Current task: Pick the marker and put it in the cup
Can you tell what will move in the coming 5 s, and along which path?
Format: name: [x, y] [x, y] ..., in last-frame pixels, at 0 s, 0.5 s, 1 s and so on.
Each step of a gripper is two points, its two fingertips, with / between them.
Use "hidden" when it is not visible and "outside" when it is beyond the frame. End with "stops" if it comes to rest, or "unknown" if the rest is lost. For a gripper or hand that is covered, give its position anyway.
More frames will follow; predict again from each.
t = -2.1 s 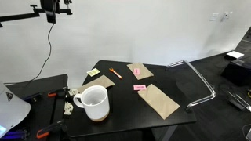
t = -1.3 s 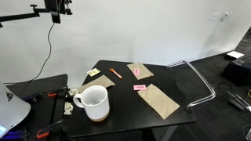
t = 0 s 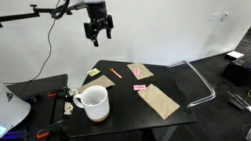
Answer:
orange and white marker: [115, 73] [115, 73] [115, 73] [115, 73] [115, 73] [115, 73] [115, 73] [115, 73] [116, 73] [117, 71] [114, 61]
gripper: [98, 46]/[109, 39] [98, 56]/[110, 50] [102, 64]/[113, 57] [105, 69]/[116, 61] [107, 72]/[117, 65] [108, 74]/[119, 67] [111, 75]/[121, 68] [112, 76]/[121, 69] [115, 76]/[120, 72] [118, 73]/[119, 72] [118, 62]/[119, 61]

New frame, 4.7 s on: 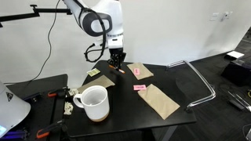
orange and white marker: [117, 69] [113, 57] [109, 47] [108, 44] [113, 44] [124, 44] [130, 43] [125, 42] [120, 42] [115, 41] [110, 42]
gripper: [118, 70]/[119, 70] [117, 58]/[118, 57] [111, 47]/[112, 46] [110, 46]/[111, 45] [116, 46]/[117, 45] [127, 44]/[128, 43] [133, 44]/[135, 42] [126, 43]/[129, 42] [114, 41]/[117, 41] [111, 41]/[115, 41] [111, 42]/[115, 42]

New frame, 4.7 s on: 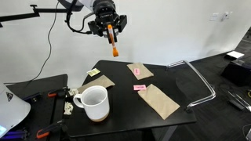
orange and white marker: [113, 41] [107, 43] [100, 45] [94, 51] [89, 60] [86, 68] [87, 76] [90, 83] [90, 88] [92, 98] [93, 103]
gripper: [111, 41]/[115, 41] [110, 43]/[114, 43] [99, 45]/[103, 45] [92, 53]/[96, 53] [86, 61]/[91, 61] [84, 69]/[88, 70] [86, 78]/[90, 78] [90, 85]/[93, 85] [87, 87]/[97, 87] [80, 84]/[106, 85] [80, 74]/[109, 73]

